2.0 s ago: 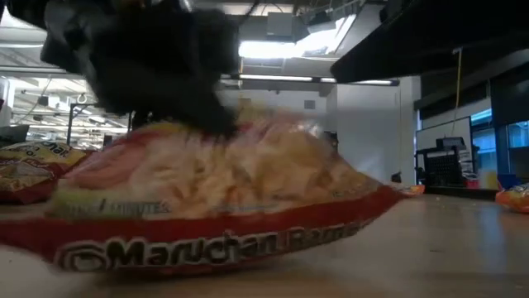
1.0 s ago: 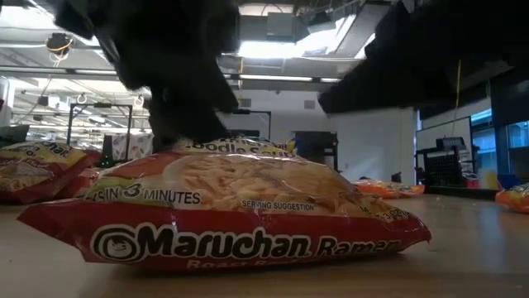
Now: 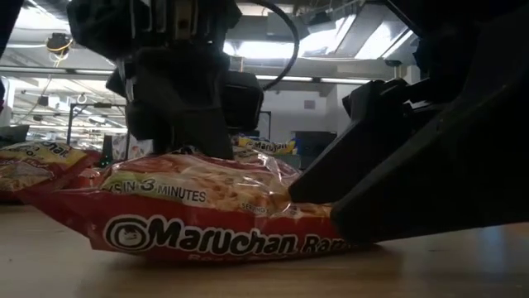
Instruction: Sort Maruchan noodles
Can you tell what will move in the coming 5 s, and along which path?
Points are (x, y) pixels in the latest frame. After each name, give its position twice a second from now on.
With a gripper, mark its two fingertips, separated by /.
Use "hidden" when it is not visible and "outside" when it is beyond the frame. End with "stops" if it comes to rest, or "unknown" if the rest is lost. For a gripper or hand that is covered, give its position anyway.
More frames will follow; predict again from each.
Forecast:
dark red ramen packet: (222, 207) (230, 204) (239, 202) (256, 171) (252, 95) (192, 45) (105, 37) (18, 29) hidden hidden hidden
robot's left gripper: (213, 219)/(222, 161) (234, 205)/(241, 161) (239, 188)/(240, 182) (249, 158)/(248, 155) (246, 84)/(245, 81) (182, 25)/(181, 22) (77, 34)/(74, 31) outside outside outside outside
robot's right gripper: (340, 240)/(298, 211) (336, 239)/(298, 210) (417, 97)/(342, 122) (485, 34)/(387, 85) (467, 28)/(385, 75) (417, 45)/(367, 76) (409, 47)/(363, 76) (360, 71)/(335, 91) (349, 75)/(329, 94) (339, 81)/(324, 97) (333, 74)/(318, 93)

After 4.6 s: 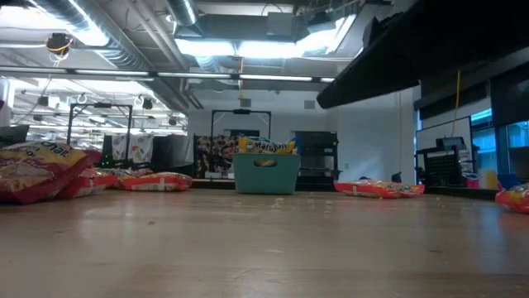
dark red ramen packet: (31, 171) (40, 172) (45, 172) stops
robot's left gripper: outside outside outside outside (23, 13)/outside (72, 28)/(67, 11) (123, 81)/(123, 75) (96, 130)/(94, 121) (74, 157)/(69, 149) (57, 165)/(51, 155) (57, 161)/(55, 159)
robot's right gripper: (340, 89)/(324, 103) (333, 73)/(318, 93) (338, 70)/(321, 93) (341, 70)/(322, 94) (333, 46)/(315, 80) (273, 90)/(275, 115) (265, 169)/(252, 185) (284, 212)/(266, 209) (281, 207)/(264, 208) (280, 206)/(263, 208) (276, 202)/(261, 207)

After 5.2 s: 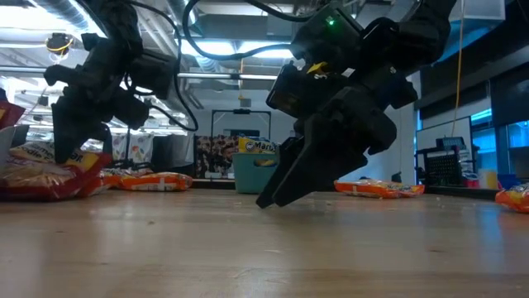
dark red ramen packet: (45, 172) (88, 154) (133, 104) (109, 46) (13, 13) hidden hidden (0, 139) (0, 138) (0, 139) (11, 143)
white plastic bin: (0, 161) (0, 161) (0, 161) (0, 161) (0, 161) (0, 161) (1, 164) (2, 168) (0, 167) (2, 168) (7, 171)
robot's left gripper: (60, 162)/(60, 162) (109, 133)/(109, 133) (145, 89)/(145, 89) (117, 23)/(117, 23) outside outside outside outside outside outside outside
robot's right gripper: (275, 202)/(260, 206) (271, 204)/(260, 205) (271, 204)/(261, 205) (270, 203)/(261, 205) (270, 203)/(261, 205) (269, 202)/(260, 205) (269, 201)/(260, 205) (263, 198)/(256, 200) (256, 190)/(250, 194) stops

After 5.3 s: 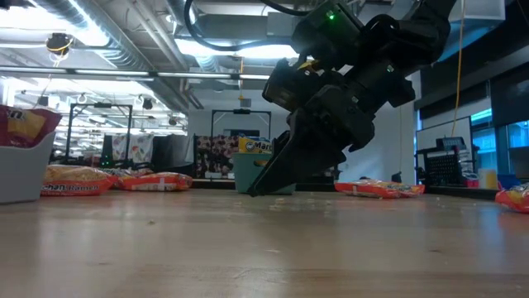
dark red ramen packet: (122, 177) (122, 177) (122, 177) (122, 177) (122, 177) (122, 177) (122, 177) (122, 177) (126, 175) (141, 148) (163, 111)
orange ramen packet: (156, 182) (156, 182) (156, 182) (156, 182) (156, 182) (156, 182) (156, 182) (160, 182) (166, 182) stops
robot's left gripper: outside outside (50, 85)/(46, 82) (118, 111)/(119, 112) (131, 123)/(135, 126) (121, 148)/(120, 155) (102, 163)/(98, 171) (110, 178)/(106, 187) (109, 180)/(109, 180) (126, 139)/(126, 139) (151, 107)/(151, 107)
robot's right gripper: (257, 191)/(251, 194) (257, 191)/(251, 195) (257, 191)/(251, 195) (252, 186)/(247, 190) (253, 187)/(247, 190) (254, 209)/(248, 207) (255, 210)/(247, 207) (255, 210)/(247, 207) (255, 210)/(247, 208) (254, 210)/(247, 207) (237, 189)/(238, 198)

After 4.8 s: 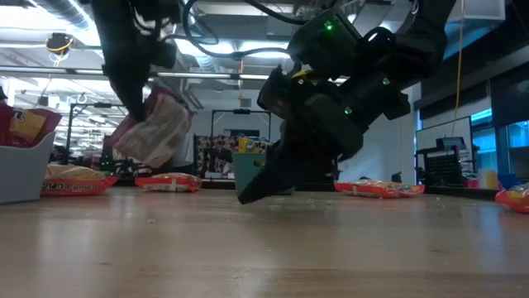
dark red ramen packet: (152, 127) (182, 89) (226, 60) (245, 51) (263, 43) (246, 40) (188, 84) (155, 91) (156, 102) (157, 112) (151, 104)
robot's left gripper: (141, 121)/(141, 121) (169, 76)/(169, 75) (216, 40)/(216, 39) (259, 10)/(259, 9) (262, 10)/(263, 7) (235, 7)/outside (194, 17)/outside (188, 71)/(165, 22) (180, 64)/outside (182, 121)/(151, 81) (176, 116)/(159, 94)
robot's right gripper: (245, 199)/(242, 202) (232, 183)/(237, 192) (258, 91)/(291, 87) (256, 61)/(294, 50) (267, 59)/(282, 54) (253, 54)/(263, 53) (204, 100)/(211, 105) (191, 100)/(194, 111) (195, 113)/(198, 124) (191, 109)/(194, 122) (185, 97)/(190, 114)

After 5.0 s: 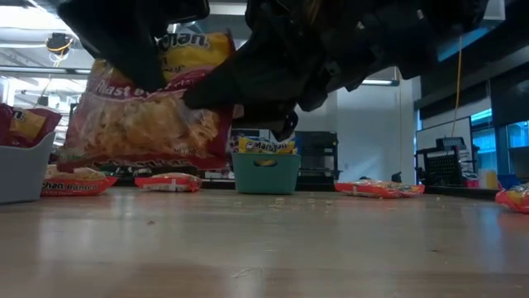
dark red ramen packet: (150, 103) (103, 51) (52, 20) (0, 12) hidden hidden hidden (0, 141) stops
robot's left gripper: (175, 116)/(159, 95) (150, 79)/(137, 63) outside outside outside outside outside outside outside outside (26, 0)/outside
robot's right gripper: (185, 97)/(190, 114) (183, 83)/(192, 118) (179, 75)/(190, 112) (175, 65)/(187, 105) (174, 70)/(189, 107) (174, 70)/(189, 107) (175, 71)/(189, 108) (175, 71)/(189, 108) (175, 72)/(190, 109) (175, 73)/(190, 110) (220, 76)/(229, 101)

